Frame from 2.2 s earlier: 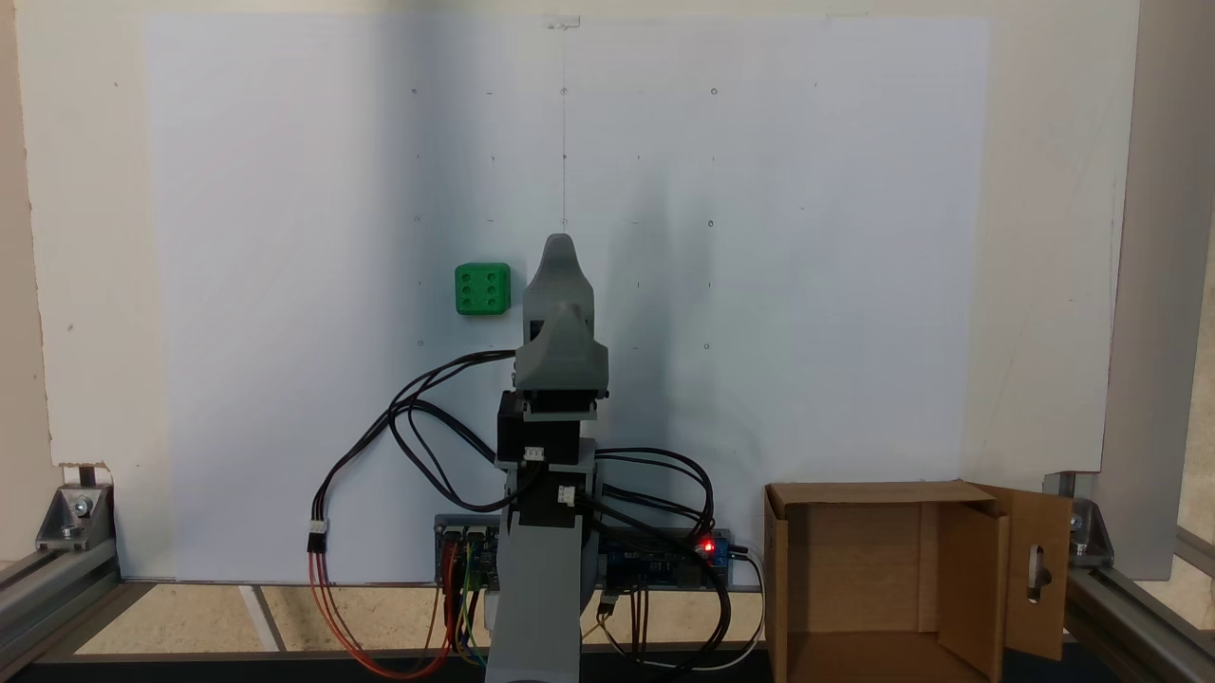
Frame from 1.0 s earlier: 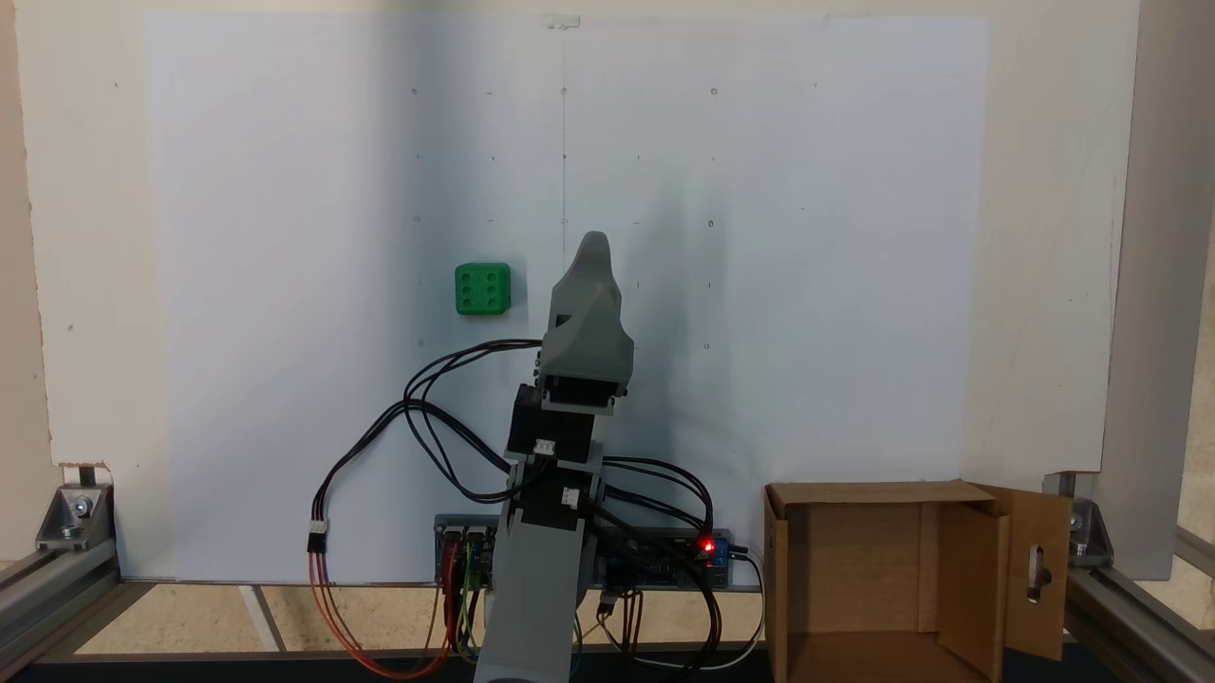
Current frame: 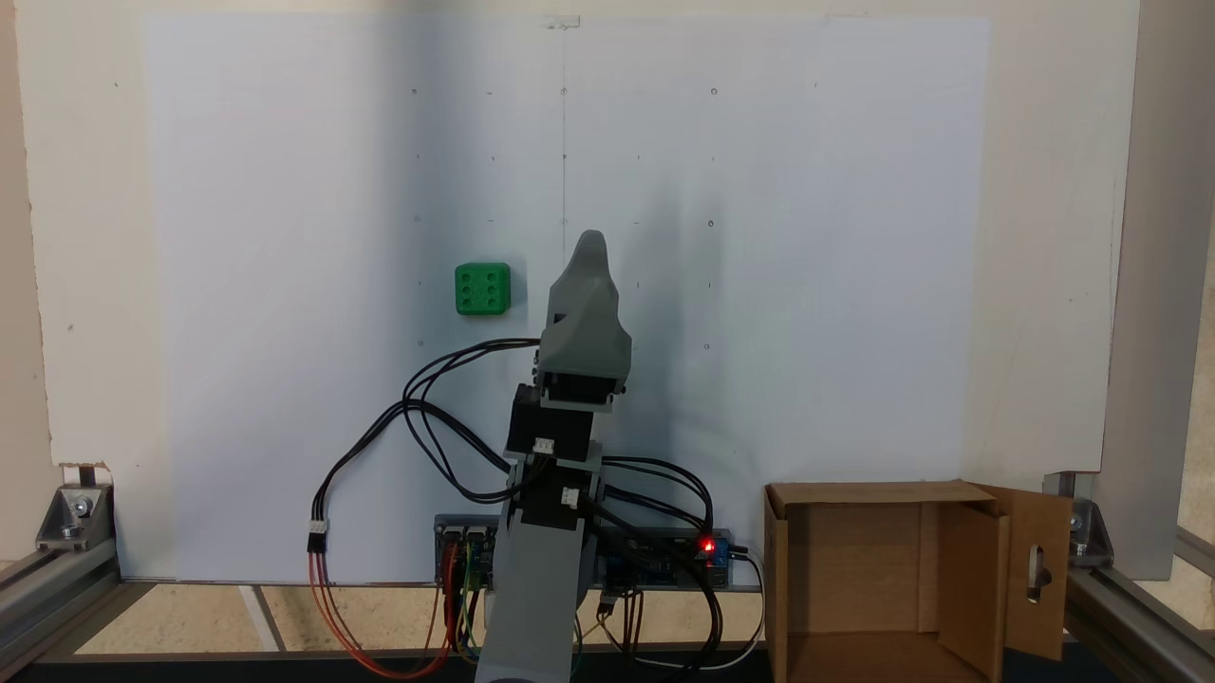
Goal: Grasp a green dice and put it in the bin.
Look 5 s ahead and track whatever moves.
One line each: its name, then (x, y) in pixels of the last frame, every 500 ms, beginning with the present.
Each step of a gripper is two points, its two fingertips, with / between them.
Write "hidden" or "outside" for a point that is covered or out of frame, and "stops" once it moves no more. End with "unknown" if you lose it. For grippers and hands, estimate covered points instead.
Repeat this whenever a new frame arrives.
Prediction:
grey robot gripper: (590, 233)/(600, 271) (583, 193)/(587, 190) (537, 208)/(536, 179) (480, 257)/(475, 202) (451, 293)/(446, 222) (462, 309)/(463, 237) (469, 319)/(473, 247) (472, 317)/(475, 241) (474, 316)/(476, 235) stops

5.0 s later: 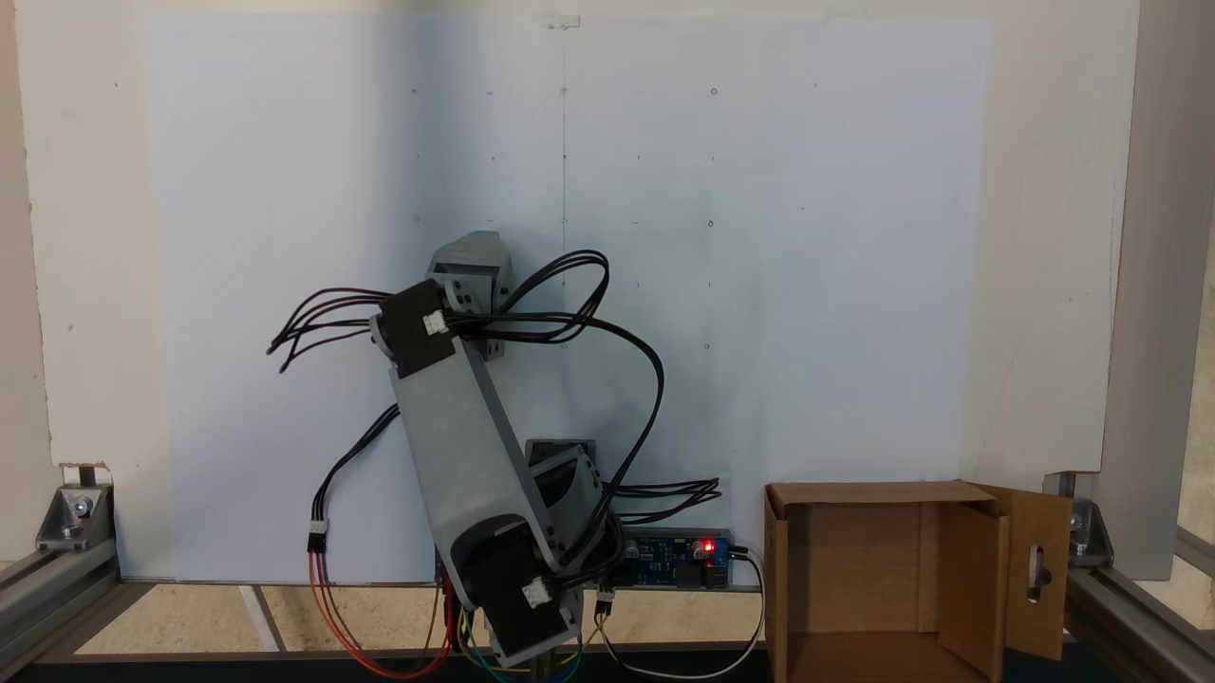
green dice: hidden hidden hidden (748, 307) (822, 470) (899, 547) (879, 539) (854, 547) stops
grey robot gripper: (480, 319)/(484, 235) (480, 315)/(482, 260) (492, 313)/(495, 260) (671, 328)/(691, 279) (804, 488)/(845, 460) (846, 579)/(921, 552) (915, 488)/(994, 452) (719, 303)/(748, 265) (560, 208)/(561, 187) (564, 214)/(566, 210) (568, 231)/(573, 237)

